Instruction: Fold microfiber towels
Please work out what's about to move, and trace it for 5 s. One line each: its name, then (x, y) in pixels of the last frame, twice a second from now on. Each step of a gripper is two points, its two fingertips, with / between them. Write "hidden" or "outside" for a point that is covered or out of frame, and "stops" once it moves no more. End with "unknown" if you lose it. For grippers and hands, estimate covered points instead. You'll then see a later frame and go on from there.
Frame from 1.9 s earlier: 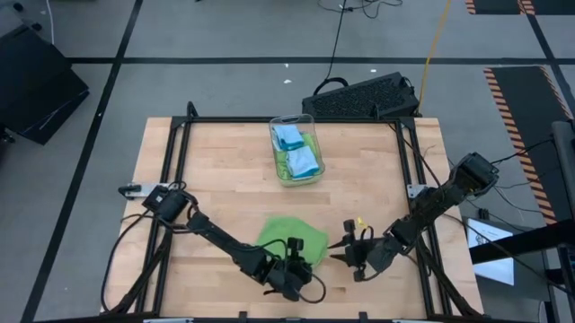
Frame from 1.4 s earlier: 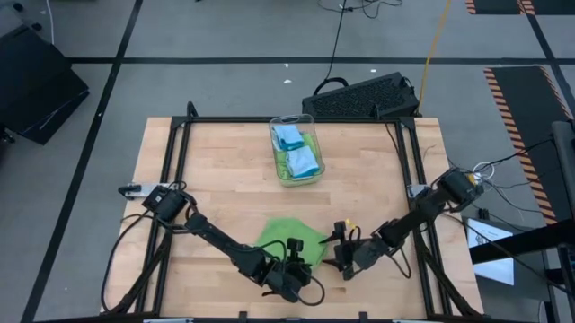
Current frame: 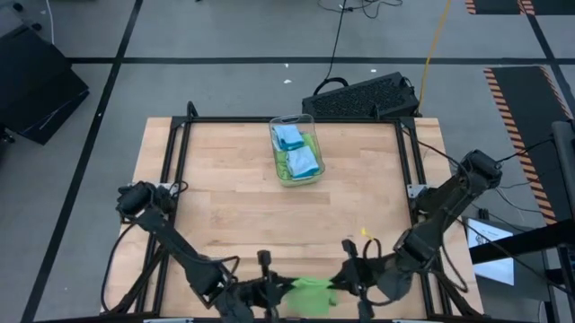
green microfiber towel: (311, 296) (299, 268) (295, 245) (306, 256) (302, 235) (310, 239) (333, 256) (332, 242) (328, 238) stops
robot's left gripper: (300, 283)/(300, 285) (294, 250)/(294, 250) (293, 215)/(293, 216) (312, 255)/(312, 256) (301, 213)/(302, 213) (315, 225)/(315, 225) (330, 242)/(330, 244) (321, 231)/(322, 232) (310, 222)/(310, 223) (312, 236)/(312, 236) (317, 243)/(317, 243)
robot's right gripper: (330, 291)/(330, 290) (316, 254)/(316, 253) (314, 217)/(314, 217) (324, 268)/(324, 267) (325, 215)/(325, 215) (325, 227)/(325, 227) (362, 242)/(362, 242) (345, 222)/(345, 222) (329, 209)/(329, 208) (332, 219)/(332, 218) (335, 221)/(334, 220)

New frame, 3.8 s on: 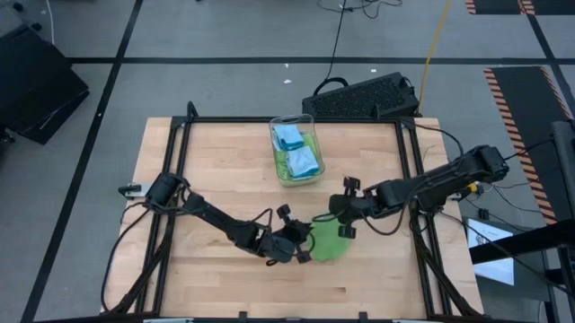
green microfiber towel: (328, 239) (328, 238) (329, 236) (330, 235) (331, 235) (331, 234) (332, 234) (330, 243) (330, 252) stops
robot's left gripper: (314, 225)/(315, 225) (310, 228)/(310, 229) (316, 240)/(316, 242) (318, 250)/(319, 255) (318, 246)/(319, 255) (322, 251)/(323, 264) (330, 246)/(330, 254) (328, 257)/(328, 257) (330, 272)/(330, 273) (333, 273)/(333, 273) (336, 277)/(336, 278)
robot's right gripper: (334, 206)/(335, 206) (329, 215)/(329, 215) (334, 219)/(334, 219) (337, 222)/(337, 219) (345, 240)/(341, 229) (342, 232)/(340, 223) (339, 251)/(340, 244) (338, 258)/(338, 255) (334, 254)/(334, 253) (335, 250)/(335, 249) (346, 265)/(346, 264)

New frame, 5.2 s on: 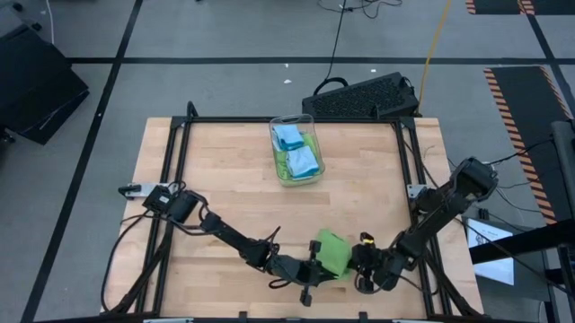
green microfiber towel: (333, 254) (332, 256) (331, 257) (330, 255) (331, 249) (331, 248) (330, 239) (328, 235) (326, 238) (324, 241) (324, 242)
robot's left gripper: (338, 277)/(338, 278) (338, 271)/(337, 281) (339, 262)/(337, 281) (325, 249)/(326, 267) (324, 247)/(325, 264) (318, 245)/(317, 259) (319, 237)/(319, 250) (311, 227)/(313, 240) (304, 226)/(306, 238) (301, 253)/(301, 265) (299, 251)/(300, 266)
robot's right gripper: (345, 266)/(345, 265) (344, 262)/(344, 261) (349, 256)/(349, 255) (341, 249)/(341, 248) (339, 232)/(340, 231) (340, 268)/(340, 267) (345, 251)/(345, 250) (354, 261)/(354, 260) (345, 242)/(345, 241) (343, 240)/(343, 239) (352, 242)/(352, 240)

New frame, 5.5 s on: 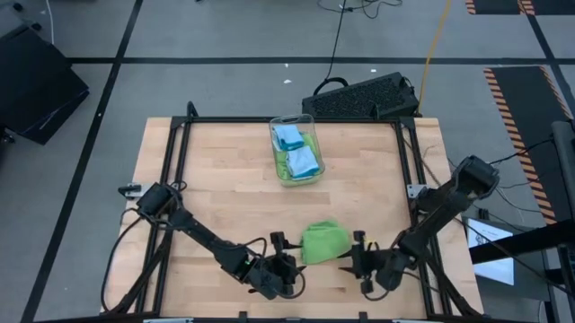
green microfiber towel: (325, 241) (322, 240) (318, 234) (313, 215) (307, 184) (303, 168) (300, 165) stops
robot's left gripper: (303, 247)/(306, 267) (302, 241)/(305, 260) (307, 243)/(310, 263) (310, 232)/(313, 250) (270, 206)/(278, 220) (257, 197)/(265, 207) stops
robot's right gripper: (339, 267)/(338, 259) (326, 260)/(325, 244) (322, 240)/(322, 239) (315, 229)/(315, 228) (315, 192)/(315, 191) (303, 153)/(304, 152) (297, 151)/(297, 150) (298, 160)/(299, 156) (303, 169)/(304, 160) (308, 168)/(310, 162) (307, 164)/(307, 164)

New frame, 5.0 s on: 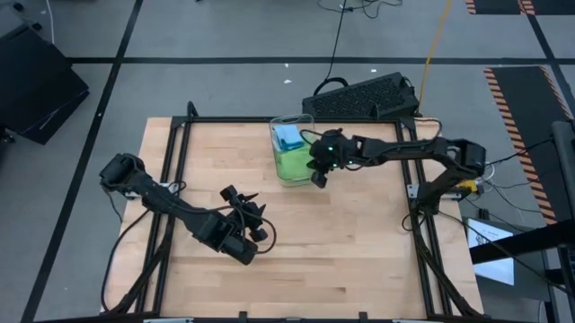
robot's left gripper: (258, 193)/(265, 203) (258, 194)/(265, 205) (259, 194)/(266, 204) (262, 197)/(268, 208) (263, 197)/(269, 208) (264, 198)/(270, 208) (243, 189)/(251, 198) (256, 205)/(256, 205) (260, 218)/(260, 219) (247, 223)/(247, 224) (235, 223)/(235, 223)
robot's right gripper: (307, 164)/(307, 164) (299, 164)/(299, 164) (294, 157)/(294, 157) (296, 155)/(297, 155) (313, 149)/(314, 148) (308, 152)/(309, 152) (319, 177)/(319, 177) (332, 195)/(332, 195) (343, 207)/(343, 207) (350, 210)/(350, 209) (354, 207)/(354, 207)

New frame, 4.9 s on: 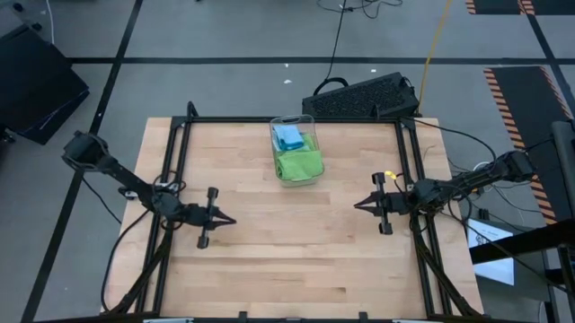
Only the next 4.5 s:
robot's left gripper: (237, 224)/(237, 224) (230, 217)/(230, 217) (223, 209)/(223, 209) (222, 200)/(222, 201) (224, 196)/(224, 196) (226, 194)/(226, 194) stops

